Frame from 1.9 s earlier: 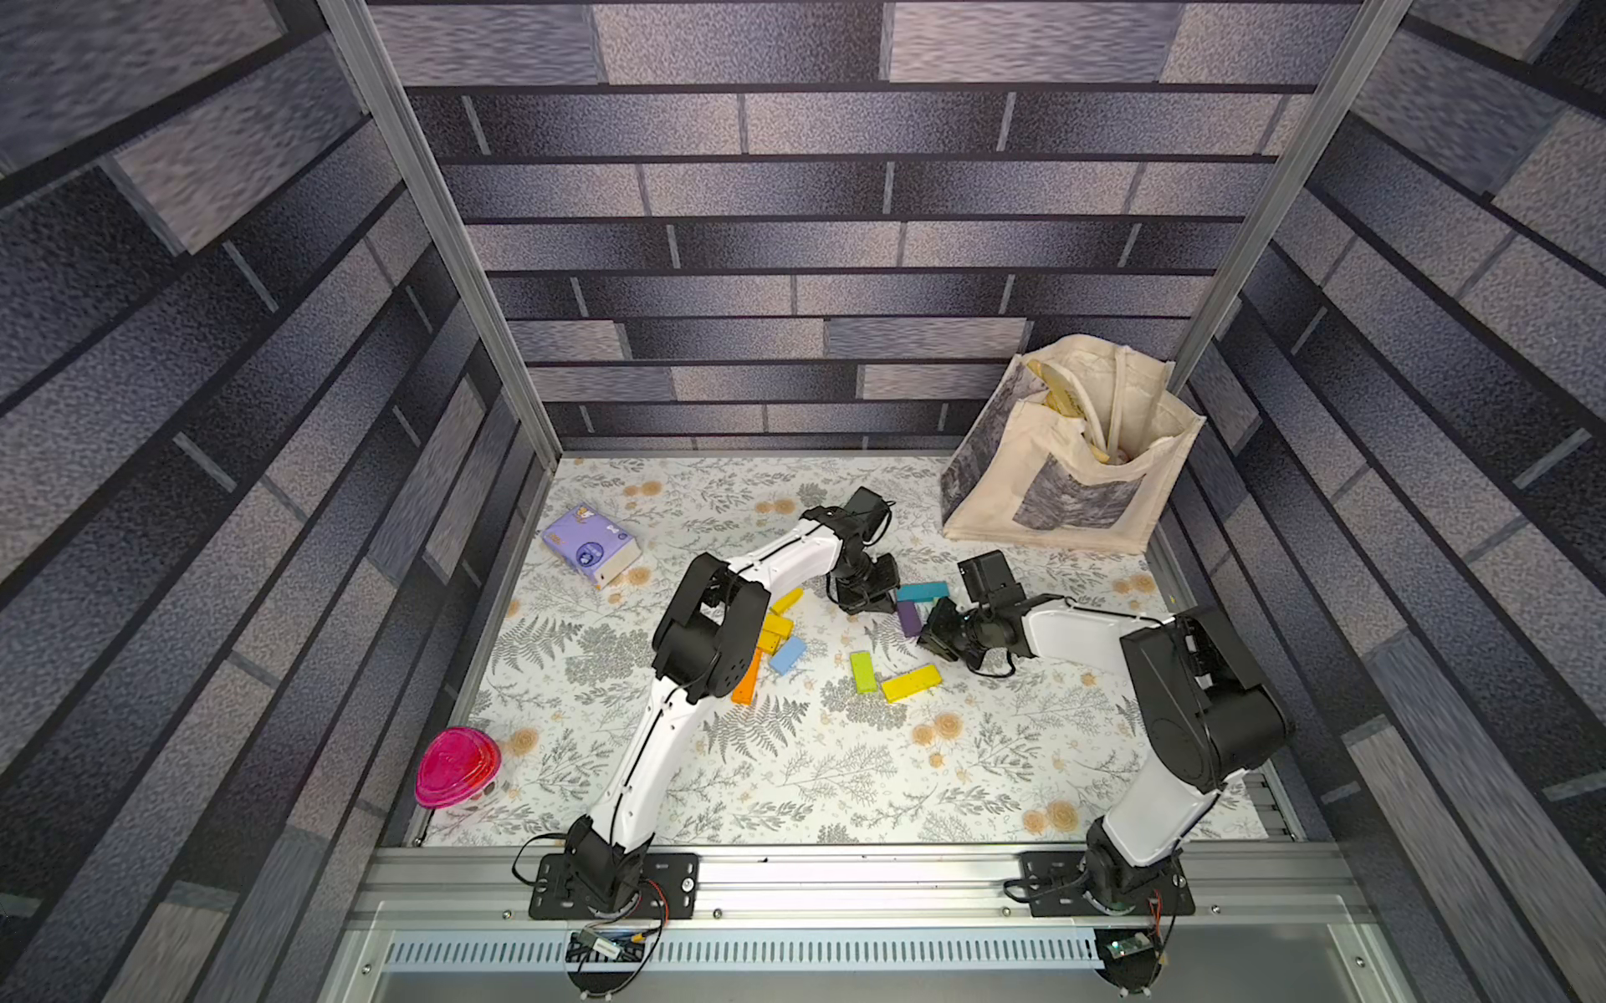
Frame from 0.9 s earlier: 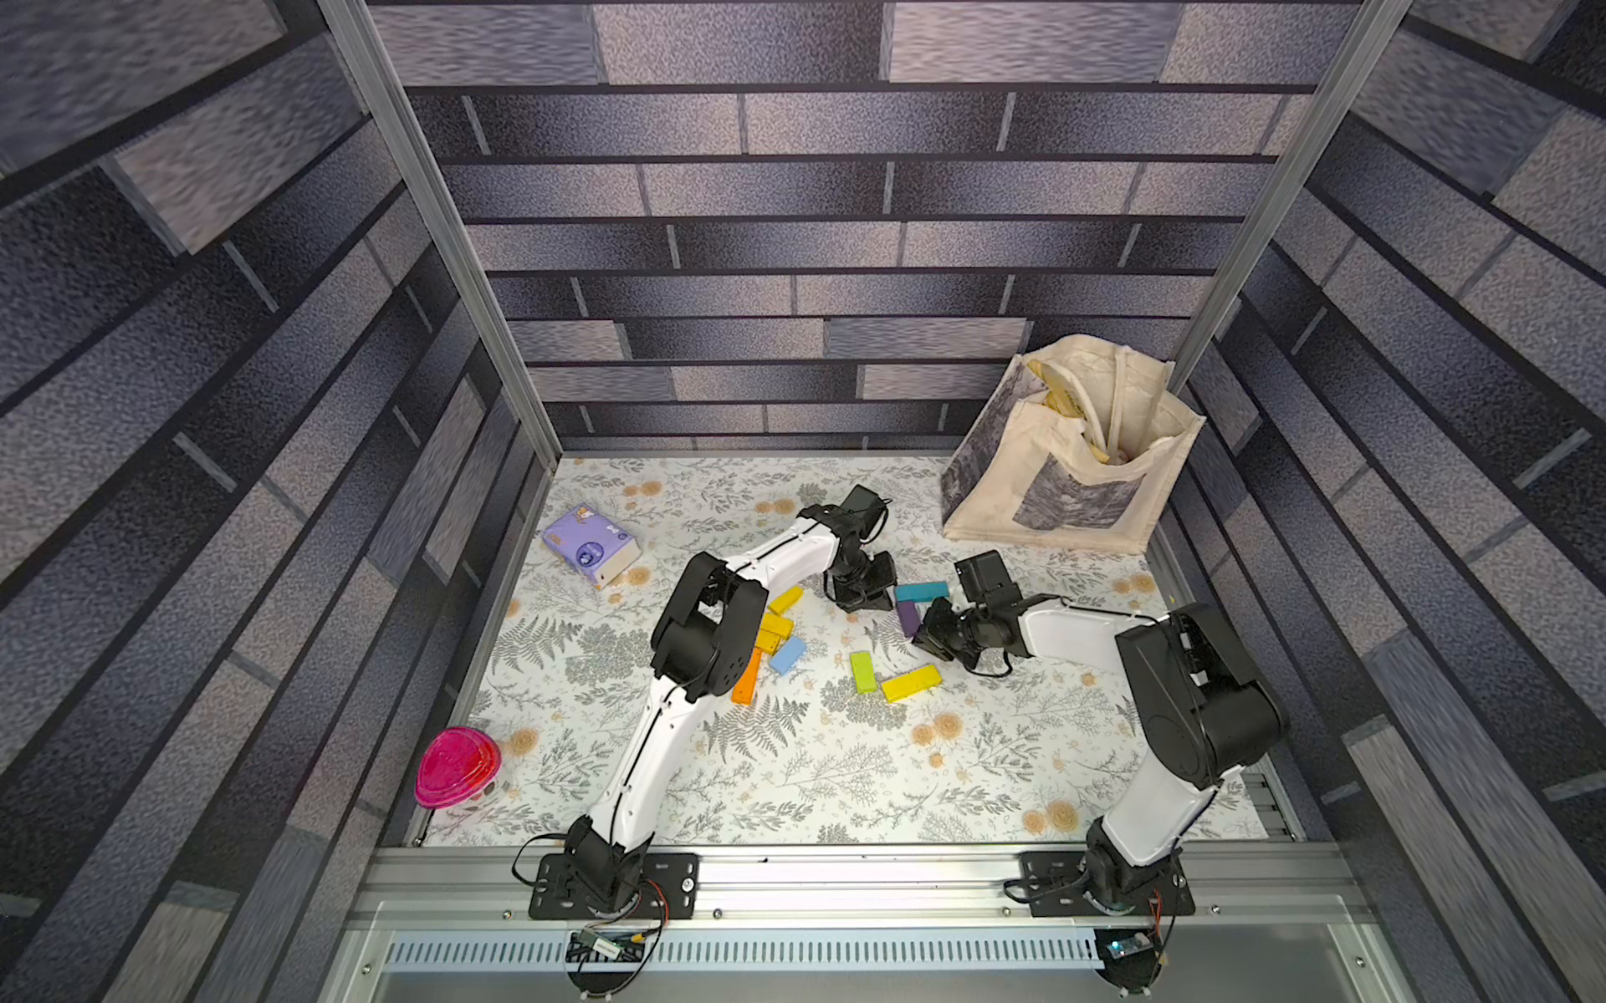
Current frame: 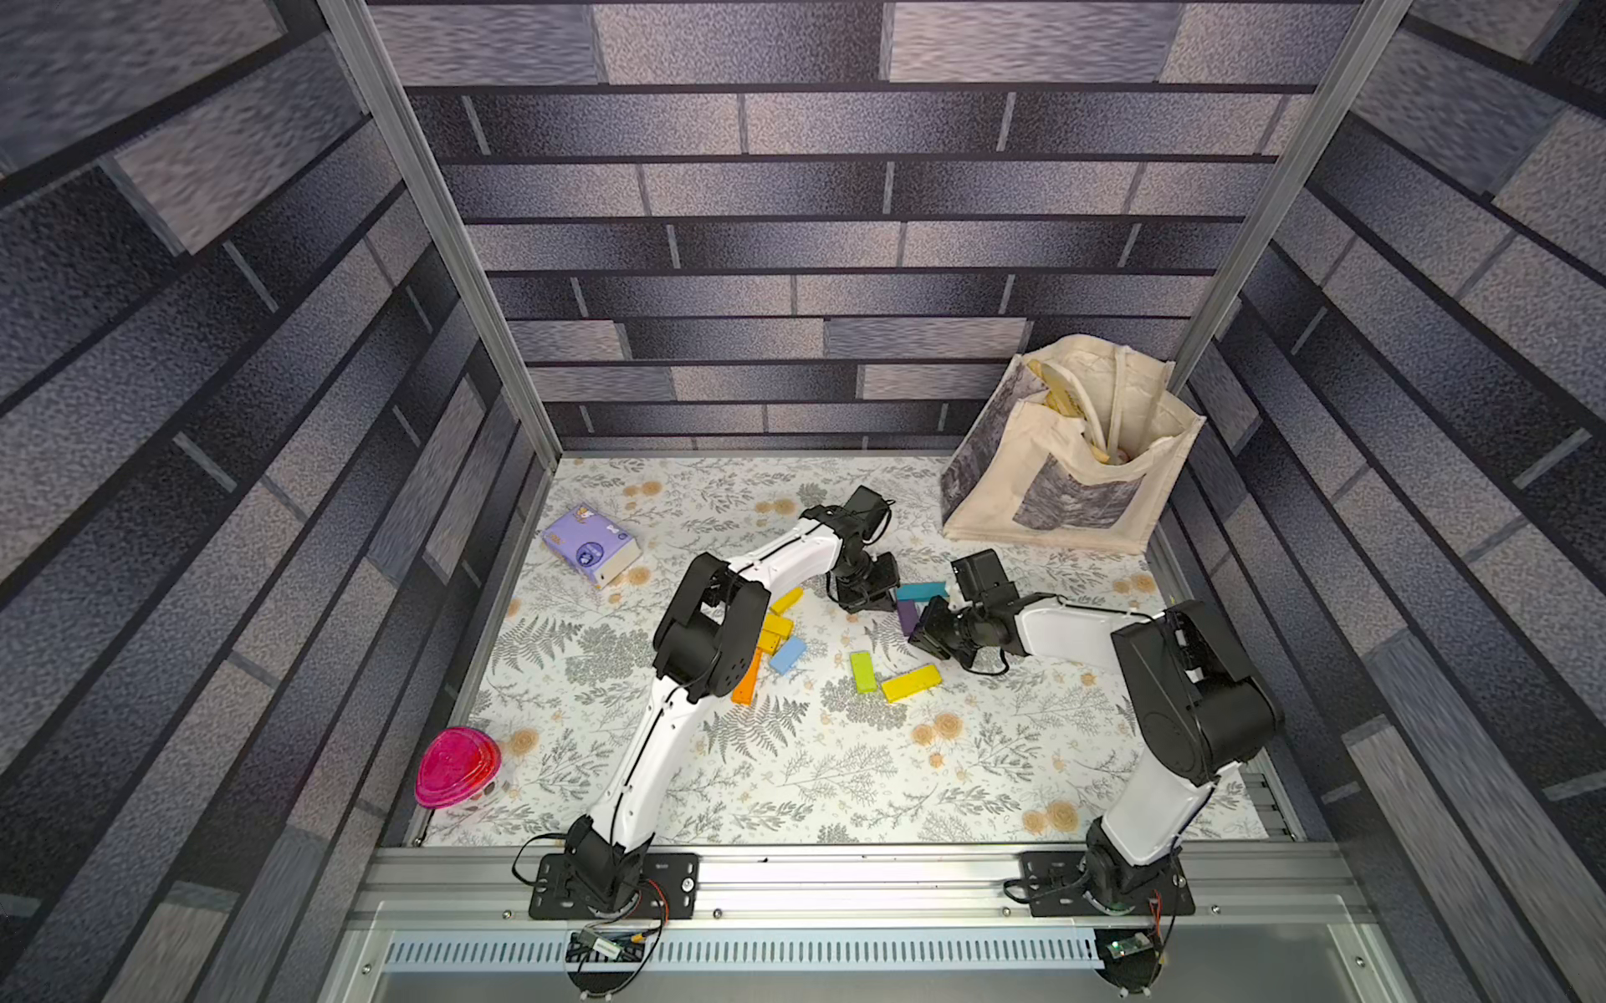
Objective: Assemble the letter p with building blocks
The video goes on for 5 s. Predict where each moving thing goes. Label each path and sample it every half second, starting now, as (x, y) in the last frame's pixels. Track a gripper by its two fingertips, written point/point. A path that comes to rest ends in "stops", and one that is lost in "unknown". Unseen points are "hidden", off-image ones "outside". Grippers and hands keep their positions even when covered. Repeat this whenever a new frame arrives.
robot's left gripper: (894, 608)/(895, 608) (878, 603)/(878, 603) (867, 582)/(869, 581) (870, 597)/(871, 597) (876, 601)/(877, 600) (878, 599)/(878, 599) (876, 603)/(877, 603) (861, 596)/(874, 593) (798, 573)/(826, 564) (769, 581)/(800, 569) (767, 578)/(799, 566)
robot's right gripper: (910, 641)/(910, 641) (929, 601)/(929, 602) (945, 581)/(945, 581) (929, 609)/(929, 609) (925, 616)/(925, 616) (922, 621)/(922, 621) (921, 625)/(921, 625) (918, 603)/(932, 607) (861, 638)/(894, 638) (856, 661)/(891, 654) (849, 677)/(882, 667)

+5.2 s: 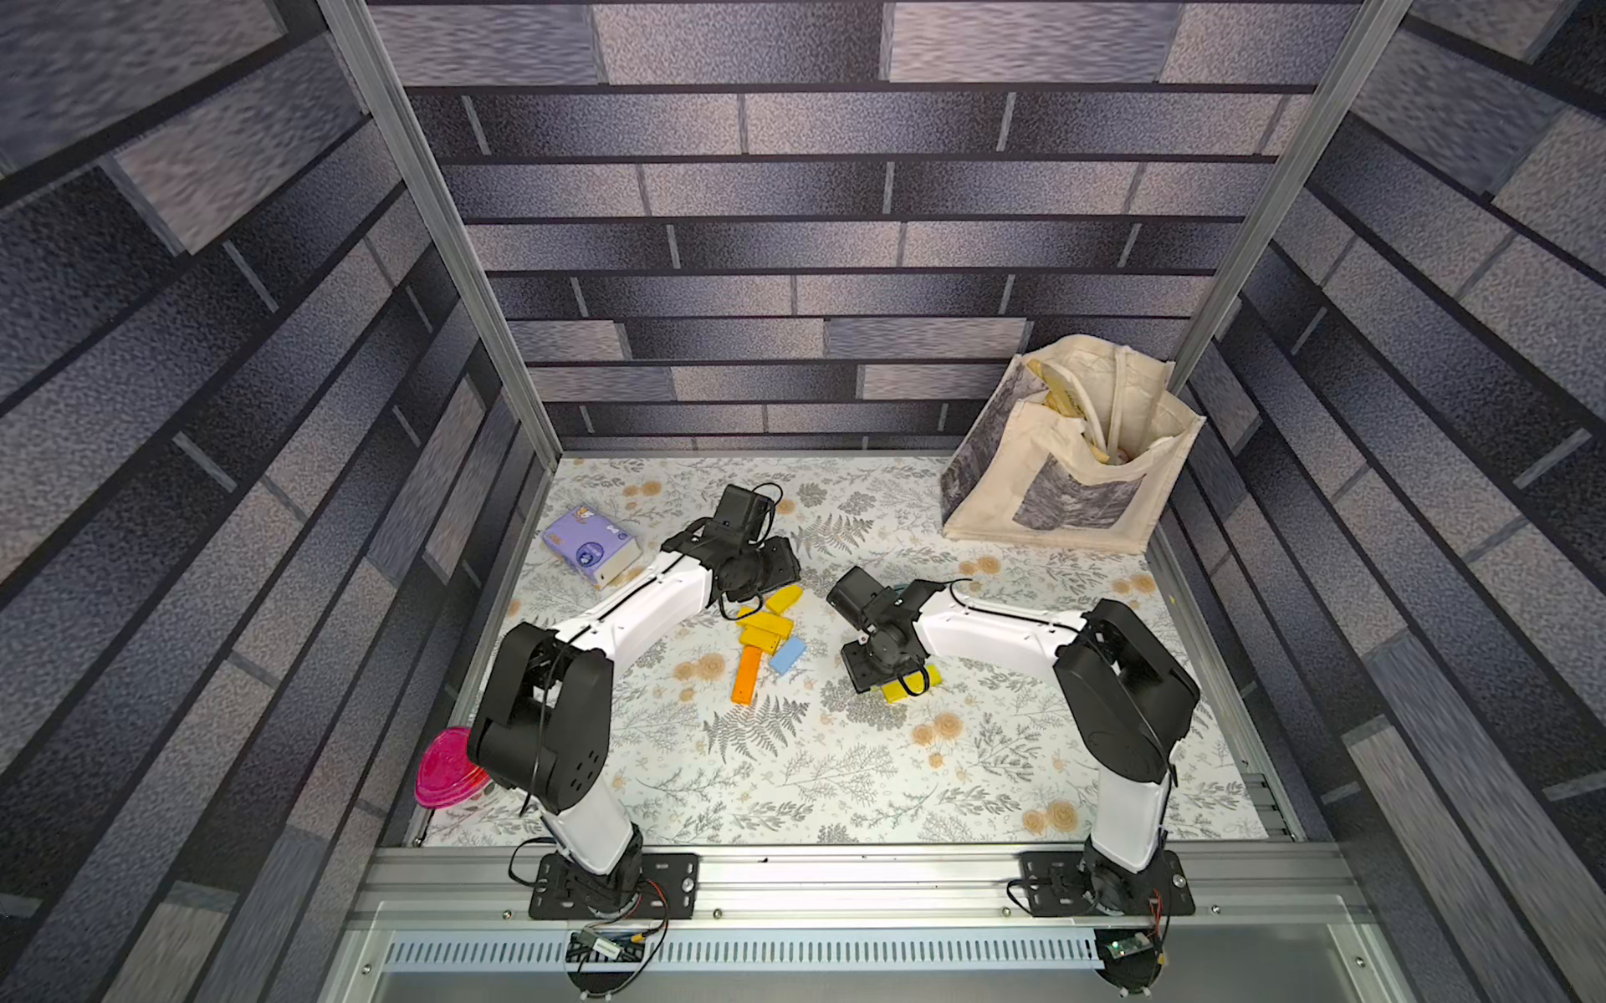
robot's left gripper: (768, 579)/(799, 567) (768, 580)/(799, 568) (773, 578)/(803, 566) (787, 572)/(816, 560) (803, 582)/(833, 571) (818, 589)/(849, 580) (821, 585)/(851, 576) (829, 593)/(859, 586) (906, 607)/(930, 608) (944, 643)/(945, 643) (954, 661)/(955, 661)
robot's right gripper: (856, 678)/(886, 666) (865, 677)/(881, 670) (913, 607)/(931, 603) (975, 658)/(994, 662) (979, 651)/(995, 662) (977, 653)/(988, 669) (969, 641)/(976, 658) (971, 630)/(992, 671) (1031, 592)/(1051, 614) (1014, 624)/(1014, 624) (1006, 644)/(1006, 645)

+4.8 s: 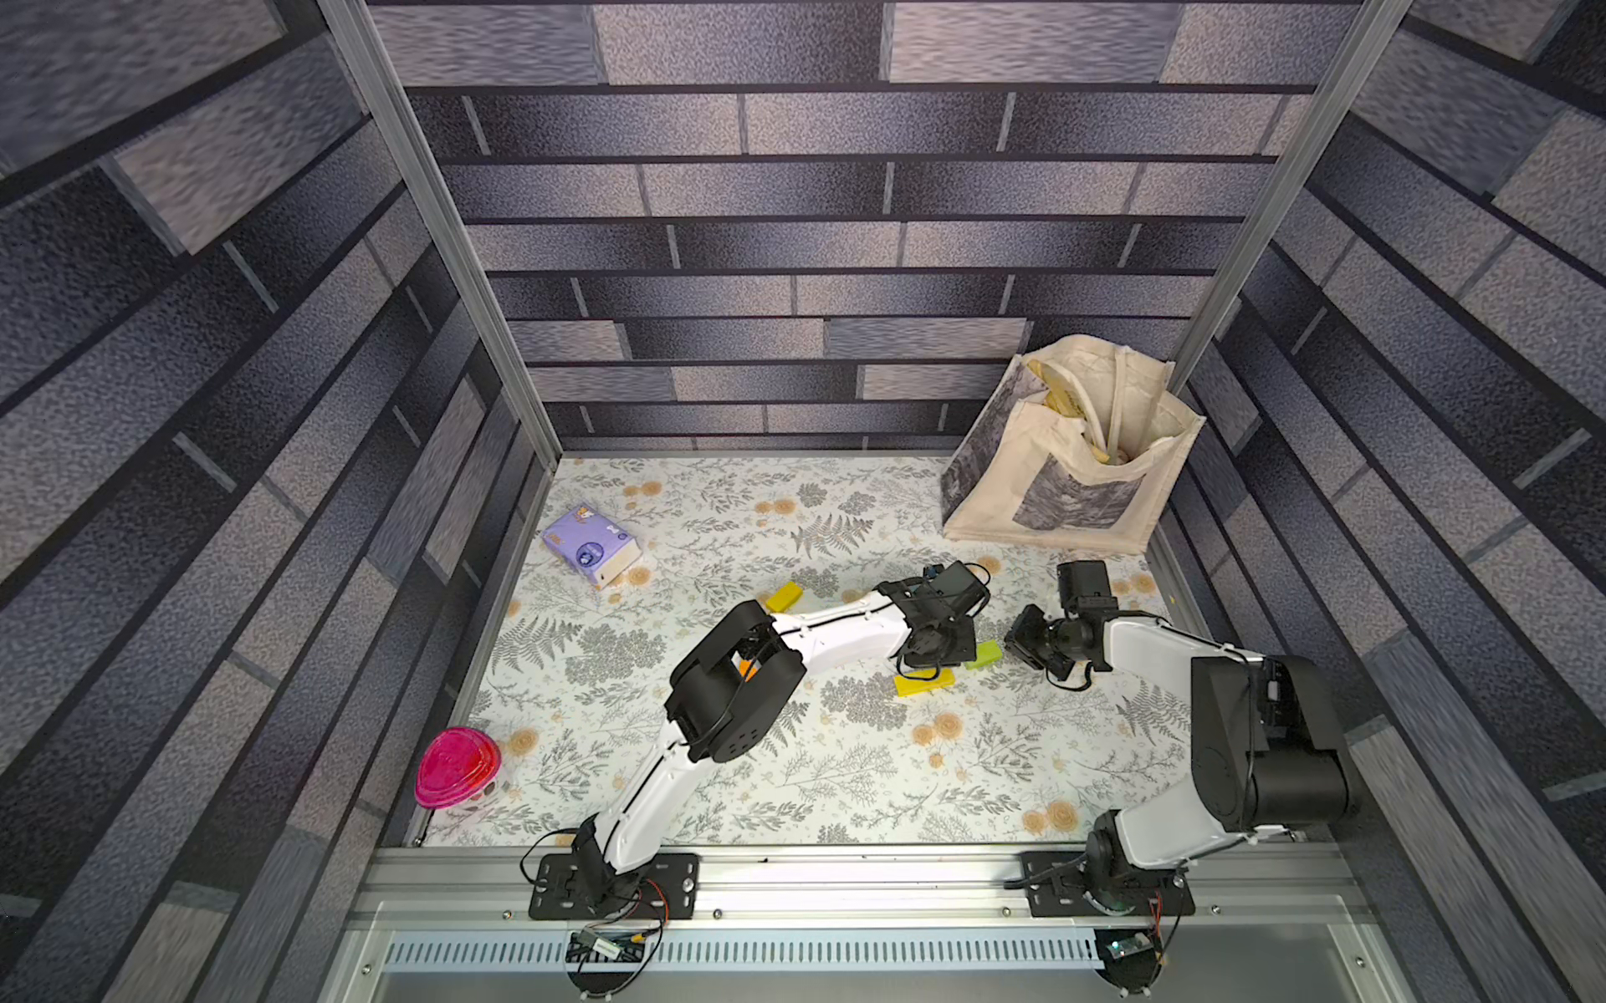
short lime green block: (981, 654) (980, 654) (975, 654) (963, 653) (952, 649) stops
robot's left gripper: (956, 652)/(957, 652) (958, 666)/(959, 666) (958, 663)/(959, 663) (943, 658)/(943, 658) (931, 658)/(932, 658) (929, 657)/(930, 656) stops
robot's right gripper: (1009, 645)/(1009, 645) (1001, 645)/(1002, 646) (997, 649)/(997, 650) (981, 648)/(981, 648) (968, 641)/(968, 641) (965, 639)/(965, 639) (961, 640)/(962, 640) (961, 641)/(962, 642) (965, 657)/(968, 659) stops

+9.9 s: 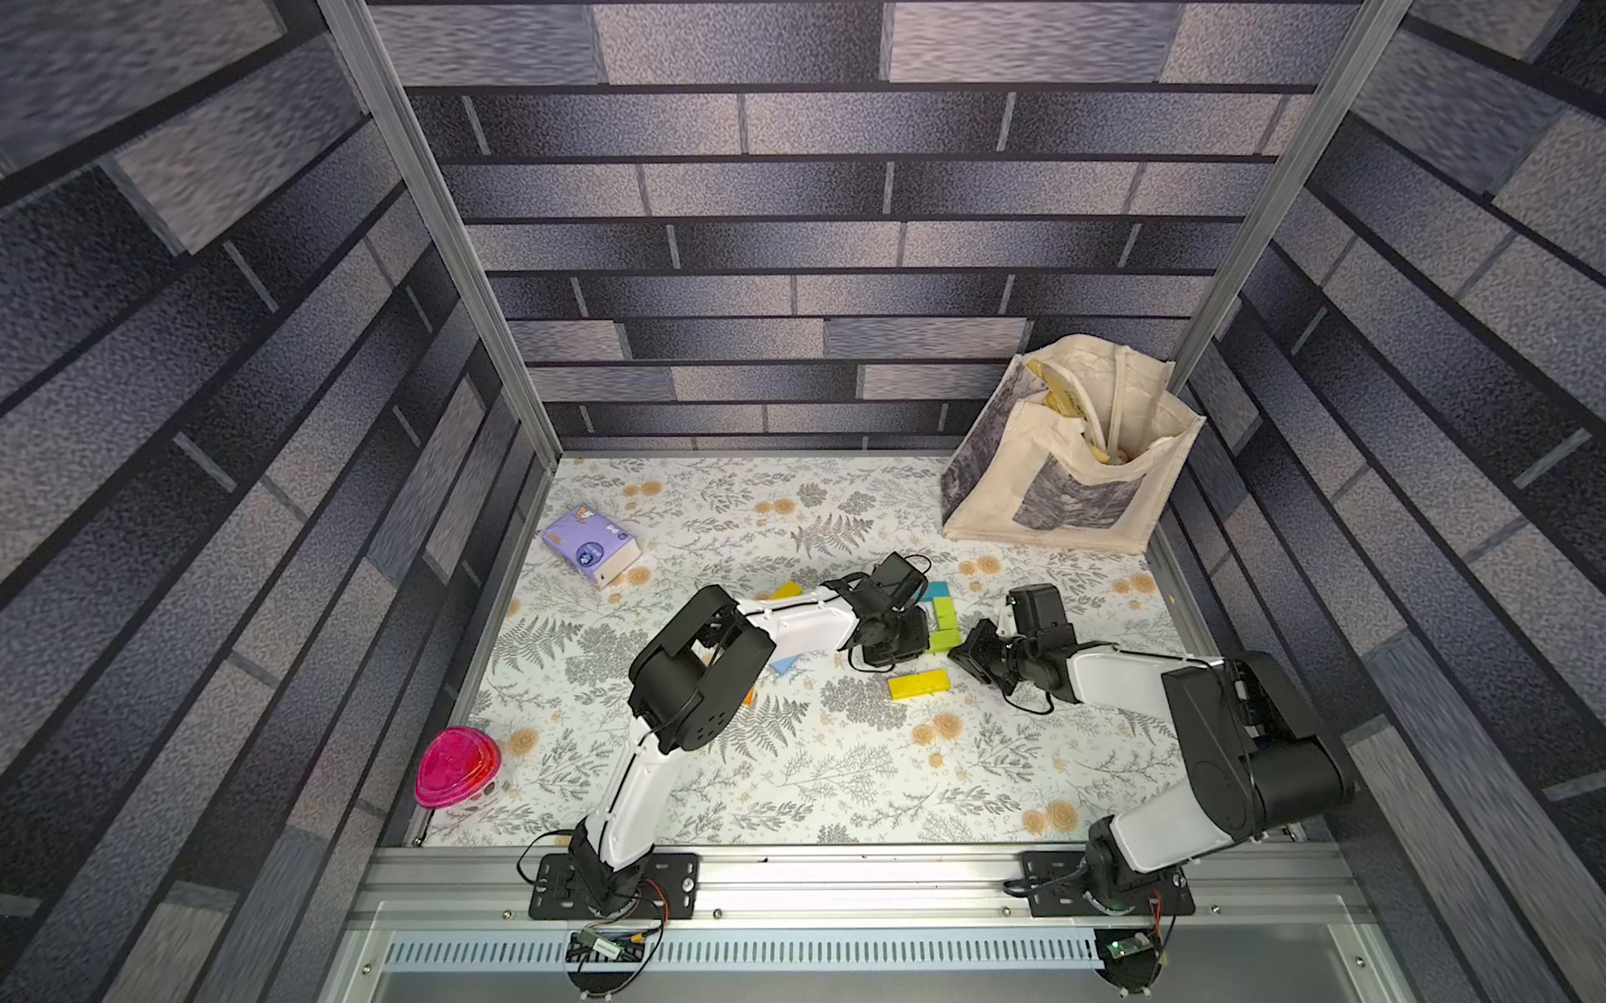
robot's left gripper: (919, 649)/(919, 649) (917, 646)/(918, 646) (919, 646)/(919, 646) (920, 644)/(921, 644) (913, 625)/(914, 625) (891, 644)/(892, 644) (896, 663)/(897, 663) (895, 675)/(896, 675) (908, 694)/(909, 694) stops
robot's right gripper: (953, 657)/(954, 658) (953, 657)/(954, 658) (982, 684)/(983, 685) (986, 689)/(988, 690) (986, 689)/(988, 691) (960, 696)/(962, 698) (948, 695)/(951, 697) (936, 684)/(938, 686) (933, 684)/(935, 686) (941, 692)/(943, 694) (955, 741)/(955, 742)

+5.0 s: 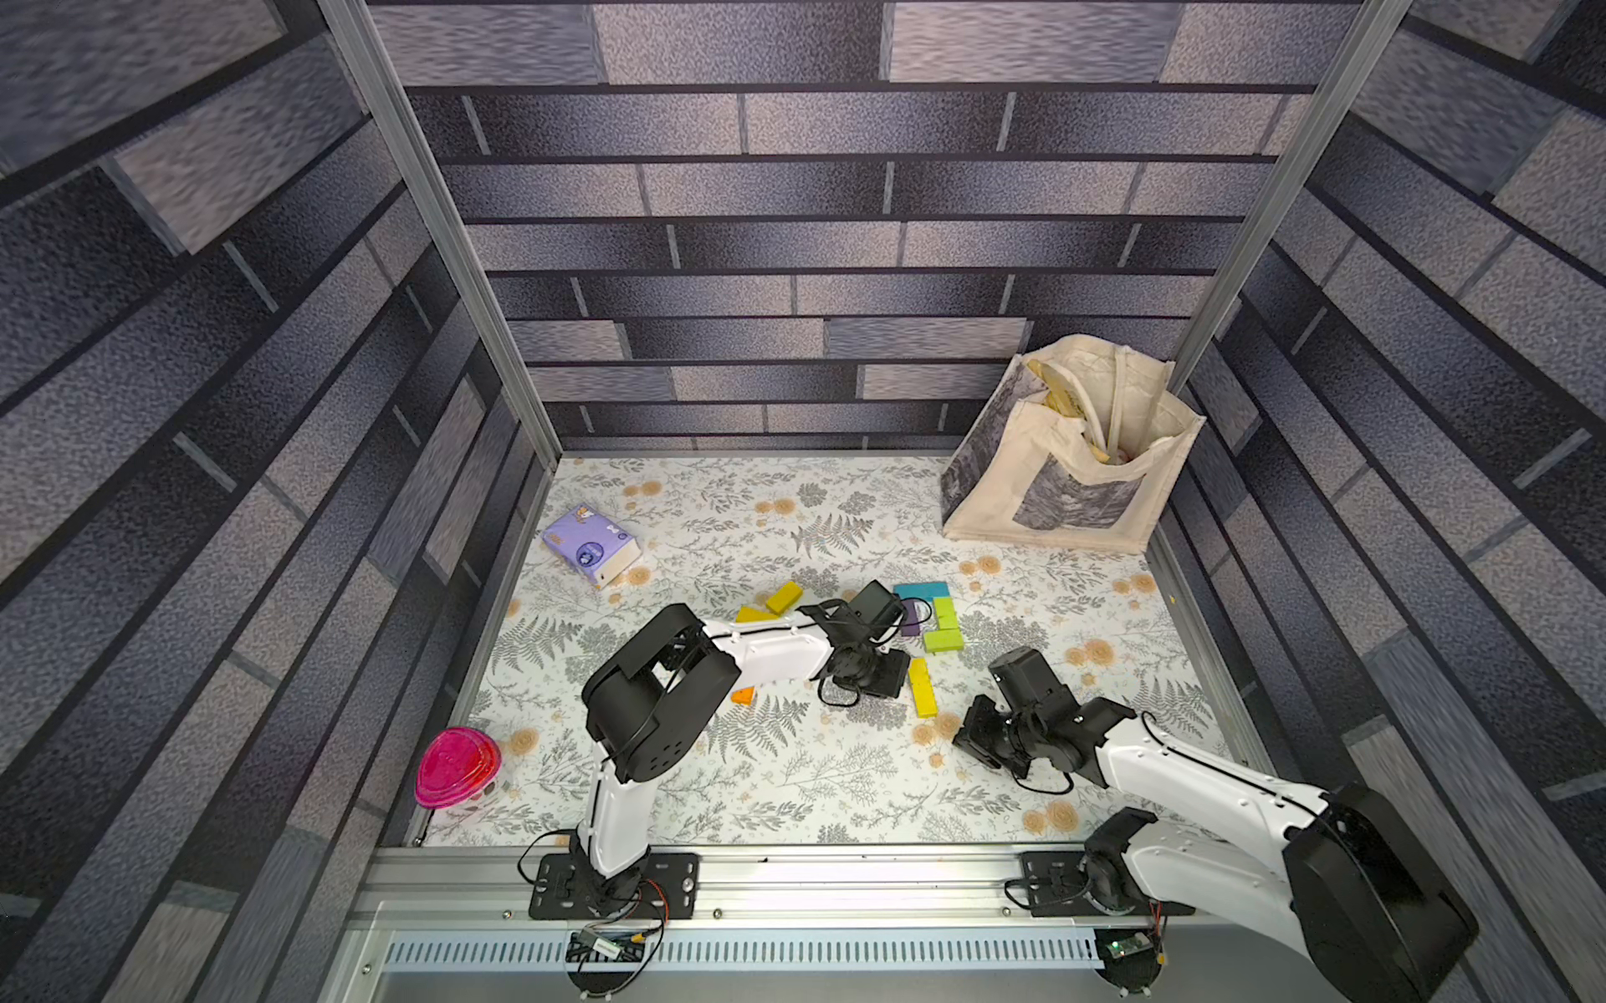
robot's left gripper: (897, 688)/(898, 688) (898, 689)/(899, 689) (899, 684)/(900, 684) (902, 682)/(902, 682) (902, 680)/(903, 680) (904, 676)/(905, 676) (904, 673)/(905, 673) (905, 669)/(905, 669) (897, 659)/(898, 659) stops
robot's right gripper: (955, 741)/(955, 742) (929, 726)/(929, 726) (921, 716)/(921, 716) (918, 710)/(919, 710) (924, 703)/(925, 704) (927, 700)/(927, 700) (926, 696)/(926, 697) (926, 696)/(926, 697) (945, 706)/(945, 707) (964, 705)/(965, 706) (962, 703)/(962, 704)

